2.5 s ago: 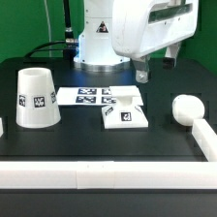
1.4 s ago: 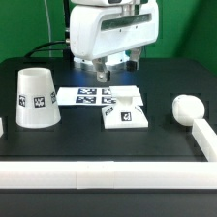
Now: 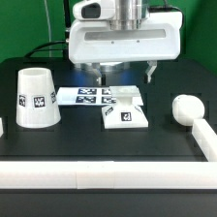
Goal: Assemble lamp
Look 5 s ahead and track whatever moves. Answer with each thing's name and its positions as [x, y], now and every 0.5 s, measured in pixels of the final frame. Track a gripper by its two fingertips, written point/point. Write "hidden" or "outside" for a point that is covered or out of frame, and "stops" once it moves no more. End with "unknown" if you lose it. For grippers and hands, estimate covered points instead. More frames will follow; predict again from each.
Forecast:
white lamp base: [125, 109] [125, 109] [125, 109] [126, 109] [129, 113] [139, 126] [161, 142] [177, 150] [180, 151] [180, 151] [181, 150]
gripper: [105, 82]/[142, 81] [107, 93]/[142, 91] [108, 97]/[141, 95] [111, 97]/[138, 95] [114, 98]/[141, 96] [122, 111]/[152, 109] [143, 127]/[176, 123] [161, 135]/[195, 131] [165, 136]/[200, 131] [161, 133]/[204, 127] [158, 105]/[197, 100]

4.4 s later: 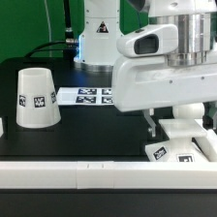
white lamp bulb: [188, 110] [188, 110] [188, 110] [188, 110] [188, 110] [188, 110] [188, 110] [188, 110] [188, 110] [187, 110] [188, 76]
gripper: [161, 136]/[204, 130] [159, 110]/[199, 105] [172, 93]/[212, 90] [172, 94]/[211, 90] [174, 99]/[213, 96] [168, 96]/[206, 95] [170, 99]/[206, 98] [173, 108]/[208, 105] [169, 114]/[203, 112] [171, 115]/[199, 113] [170, 84]/[200, 78]

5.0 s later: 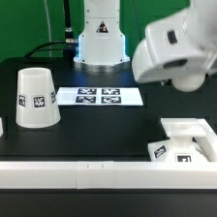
white lamp bulb: [188, 76] [189, 72] [190, 64] [190, 63] [188, 69] [190, 74] [192, 77] [191, 84] [191, 94] [193, 96] [194, 96]
gripper: [170, 84]/[200, 78] [171, 84]/[202, 77] [174, 63]/[208, 55] [172, 72]/[207, 66] [169, 71]/[206, 66] [173, 74]/[207, 71] [175, 76]/[209, 73] [174, 84]/[208, 80] [174, 93]/[208, 89] [178, 96]/[212, 92] [175, 96]/[215, 91]

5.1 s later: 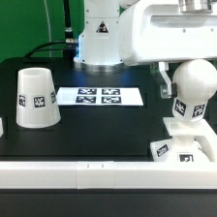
white lamp bulb: [194, 96] [194, 95] [194, 95] [195, 95] [197, 95] [198, 95] [198, 95] [196, 95] [190, 94] [188, 95] [188, 95]
gripper: [175, 96]/[215, 91] [174, 84]/[214, 80] [172, 71]/[213, 68] [170, 77]/[210, 72] [175, 82]/[214, 74] [174, 91]/[215, 81] [181, 89]/[214, 81] [178, 89]/[212, 81] [171, 88]/[213, 83] [167, 86]/[210, 85] [177, 84]/[211, 87]

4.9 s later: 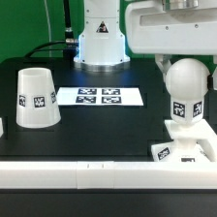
white lamp bulb: [188, 95] [190, 95] [190, 95] [190, 95] [190, 95] [191, 94] [193, 94] [193, 95] [191, 95] [190, 95] [188, 95]
gripper: [175, 84]/[211, 87] [183, 82]/[214, 88] [175, 84]/outside [169, 87]/outside [167, 89]/[213, 83] [179, 91]/[209, 83] [187, 90]/[202, 80] [189, 92]/[195, 82] [186, 92]/[195, 83] [172, 90]/[205, 84] [167, 89]/[207, 85]

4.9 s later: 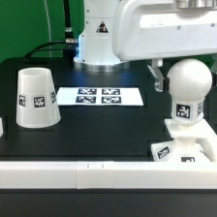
white lamp bulb: [189, 95] [185, 95] [182, 96] [184, 96] [192, 95] stops
gripper: [168, 89]/[207, 85] [163, 87]/[206, 87] [163, 85]/[202, 89] [173, 82]/[201, 91] [187, 82]/[206, 93] [184, 81]/[211, 94] [174, 85]/[215, 93] [169, 88]/outside [172, 85]/outside [175, 88]/[212, 80] [189, 90]/[203, 80]

